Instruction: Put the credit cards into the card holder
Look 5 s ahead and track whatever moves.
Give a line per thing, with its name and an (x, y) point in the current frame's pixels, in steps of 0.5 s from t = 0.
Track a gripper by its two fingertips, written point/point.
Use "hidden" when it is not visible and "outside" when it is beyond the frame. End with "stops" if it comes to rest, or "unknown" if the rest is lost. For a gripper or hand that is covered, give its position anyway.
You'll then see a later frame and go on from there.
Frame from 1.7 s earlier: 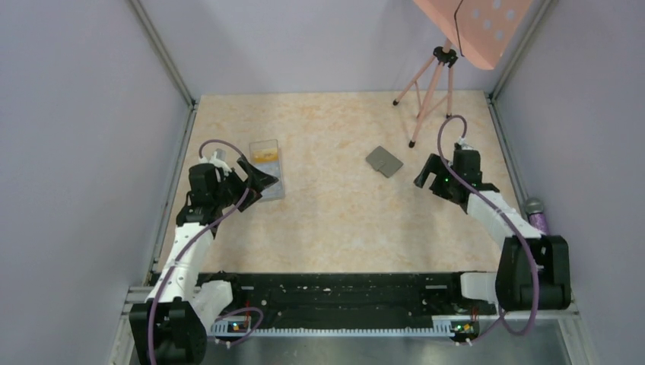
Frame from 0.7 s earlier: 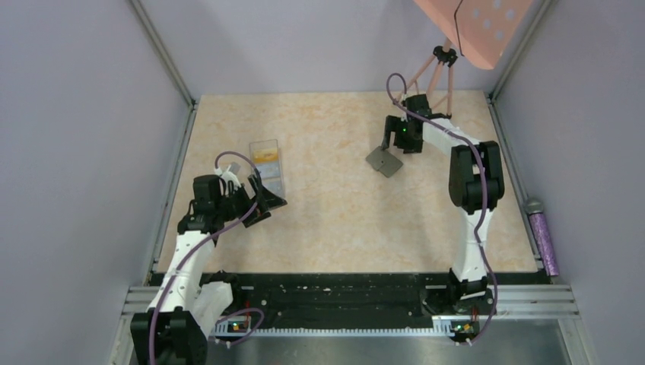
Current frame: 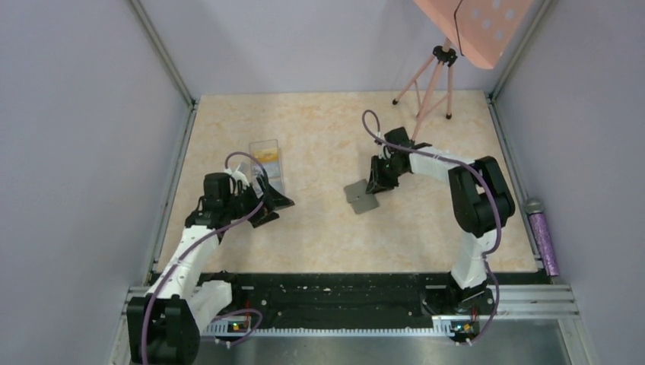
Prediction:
grey card holder wallet: (361, 197) (355, 215) (355, 218) (355, 211) (354, 201) (353, 217) stops
robot's left gripper: (279, 215)/(293, 203) (318, 226)/(334, 215) (339, 219)/(351, 212) (343, 218)/(350, 214) (329, 213)/(345, 209) (336, 219)/(351, 216) (350, 218)/(352, 218) (327, 238)/(329, 237) (324, 237)/(338, 234) (336, 232)/(346, 229) (333, 231)/(342, 229)
robot's right gripper: (368, 192)/(372, 192) (360, 203)/(367, 205) (362, 212)/(368, 215) (360, 215)/(360, 215) (359, 198)/(359, 199) (357, 216)/(358, 216) (360, 218)/(360, 218) stops

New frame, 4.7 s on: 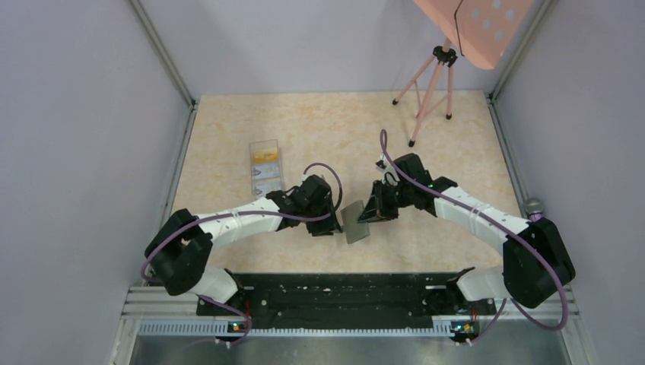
grey card holder wallet: (355, 222) (353, 222) (347, 216) (329, 192) (337, 211) (353, 221) (351, 220) (351, 218) (350, 212) (348, 208) (344, 197)
robot's left gripper: (333, 233)/(341, 231) (335, 228)/(339, 226) (334, 208)/(334, 208) (329, 183)/(329, 183) (338, 199)/(338, 199) (341, 201)/(341, 201) (339, 199)/(339, 199) (346, 194)/(346, 194) (342, 187)/(349, 191) (316, 185)/(330, 186) (332, 193)/(336, 193)
robot's right gripper: (359, 220)/(360, 220) (358, 220)/(358, 220) (351, 213)/(368, 216) (353, 186)/(372, 183) (344, 177)/(357, 171) (341, 193)/(344, 190) (345, 215)/(349, 208) (347, 216)/(359, 207) (354, 206)/(354, 206) (353, 204)/(353, 204) (346, 193)/(347, 193)

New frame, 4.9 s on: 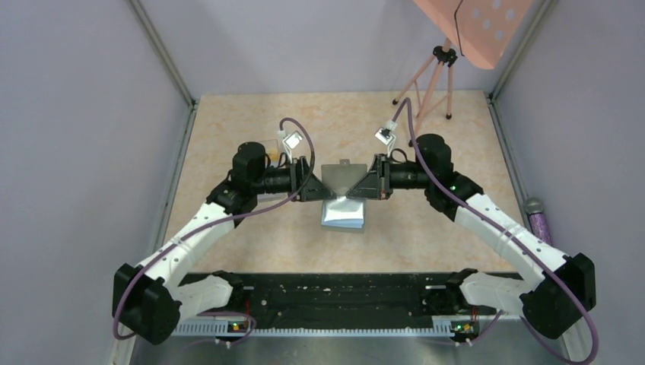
grey card holder wallet: (344, 197) (344, 200) (344, 204) (347, 204) (349, 204) (349, 205) (349, 207) (350, 209) stops
robot's left gripper: (330, 194)/(335, 194) (335, 194)/(335, 194) (336, 197)/(336, 197) (329, 200)/(334, 199) (317, 213)/(321, 212) (323, 222)/(329, 222) (327, 216)/(329, 216) (327, 213)/(330, 213) (329, 216)/(332, 216) (333, 217)/(337, 218) (326, 216)/(332, 217)

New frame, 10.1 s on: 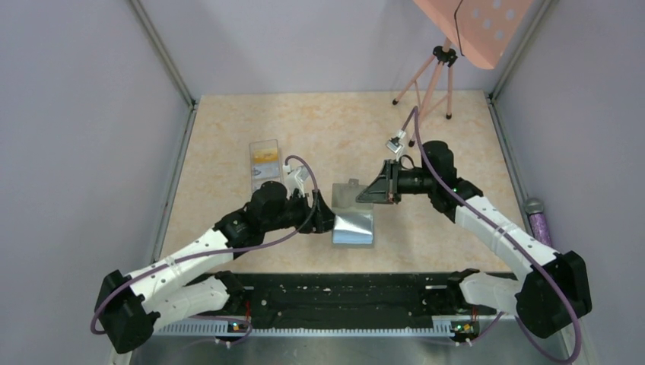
grey card holder wallet: (353, 215) (351, 216) (350, 217) (346, 221) (342, 225) (345, 241) (346, 245) (346, 248) (341, 235) (349, 222) (354, 230)
robot's left gripper: (330, 222)/(345, 223) (343, 214)/(351, 215) (347, 211)/(351, 212) (345, 208)/(345, 208) (341, 219)/(341, 219) (345, 234)/(345, 234) (347, 237)/(347, 237) (348, 239)/(348, 239) (324, 214)/(339, 213) (309, 207)/(325, 205) (310, 214)/(326, 212)
robot's right gripper: (357, 198)/(357, 198) (356, 198)/(356, 198) (356, 199)/(356, 199) (358, 193)/(362, 199) (367, 192)/(377, 197) (355, 222)/(371, 218) (352, 226)/(361, 223) (353, 228)/(353, 228) (349, 220)/(349, 220) (362, 208)/(362, 208) (373, 220)/(388, 228)

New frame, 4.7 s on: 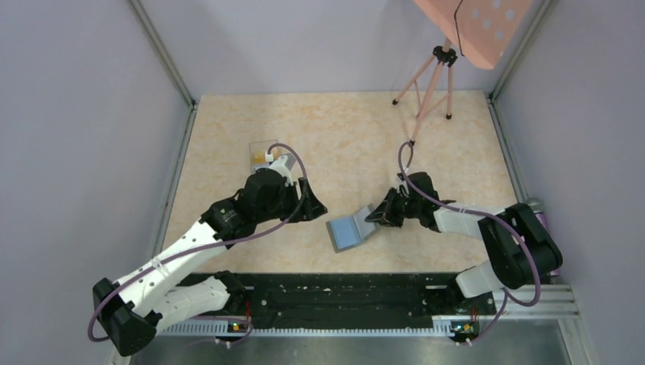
clear plastic box with credit cards: (267, 170) (267, 170) (267, 170) (267, 170) (267, 170) (267, 170) (267, 170) (273, 169) (289, 169) (309, 177) (342, 185)
robot's left gripper: (309, 211)/(326, 209) (310, 216)/(326, 214) (322, 229)/(337, 226) (325, 231)/(340, 227) (299, 204)/(312, 195) (269, 201)/(280, 188) (263, 201)/(272, 188) (264, 200)/(270, 192) (267, 189)/(268, 189) (279, 186)/(280, 186) (311, 188)/(312, 188)
robot's right gripper: (367, 219)/(367, 219) (377, 214)/(394, 220) (365, 218)/(365, 218) (373, 226)/(373, 226) (371, 227)/(372, 227) (371, 230)/(372, 230) (372, 232)/(372, 232) (371, 233)/(372, 233) (373, 232)/(374, 232) (375, 230)/(376, 230) (377, 216)/(382, 216)

